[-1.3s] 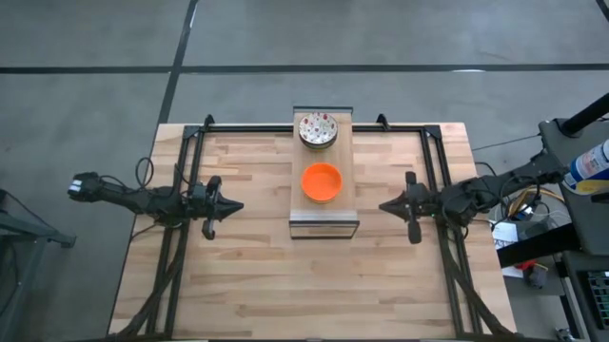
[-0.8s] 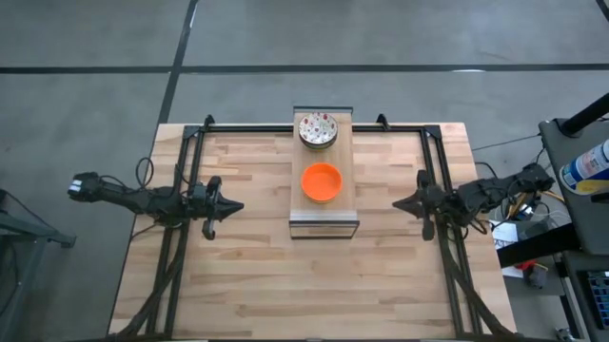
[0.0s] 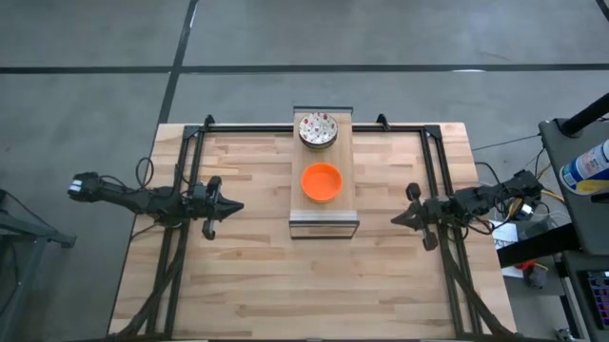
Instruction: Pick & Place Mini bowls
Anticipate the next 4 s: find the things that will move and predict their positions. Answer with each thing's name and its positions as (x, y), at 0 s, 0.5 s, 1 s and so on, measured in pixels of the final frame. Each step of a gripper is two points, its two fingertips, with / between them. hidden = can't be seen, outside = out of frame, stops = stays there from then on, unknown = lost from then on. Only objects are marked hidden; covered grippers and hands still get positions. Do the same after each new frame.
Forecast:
robot's right gripper: (392, 222)/(392, 222) (388, 208)/(388, 208) stops

